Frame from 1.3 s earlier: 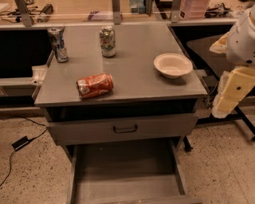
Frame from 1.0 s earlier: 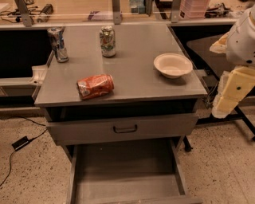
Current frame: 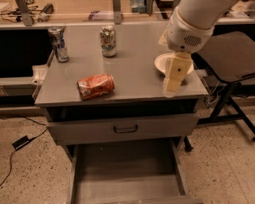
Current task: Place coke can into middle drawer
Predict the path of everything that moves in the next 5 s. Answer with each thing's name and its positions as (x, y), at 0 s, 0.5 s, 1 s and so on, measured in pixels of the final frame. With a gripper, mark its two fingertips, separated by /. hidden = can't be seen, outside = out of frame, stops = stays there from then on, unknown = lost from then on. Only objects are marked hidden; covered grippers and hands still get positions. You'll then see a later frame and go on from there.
red coke can: (96, 86) (96, 86) (96, 86) (95, 86) (95, 85) (95, 86) (95, 86) (94, 86) (92, 91) (94, 106) (107, 134)
robot gripper: (169, 95)/(160, 42) (145, 101)/(132, 52) (122, 108)/(105, 61) (113, 106)/(95, 64) (110, 102)/(93, 64) (112, 102)/(95, 66) (110, 99)/(97, 70) (107, 96)/(98, 73) (105, 101)/(95, 77) (108, 116)/(97, 91) (121, 144)/(111, 120)

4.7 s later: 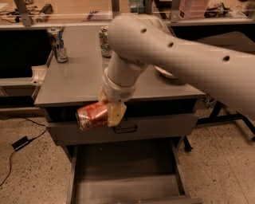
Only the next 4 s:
red coke can: (98, 115) (111, 143) (117, 154) (130, 163) (145, 172) (146, 172) (146, 172) stops
robot gripper: (112, 125)/(101, 100) (125, 154)/(115, 130) (130, 165)/(121, 142) (142, 174)/(135, 152) (154, 184)/(149, 163) (155, 183)/(150, 162) (154, 183)/(150, 162) (153, 183)/(150, 163) (152, 183)/(149, 163)

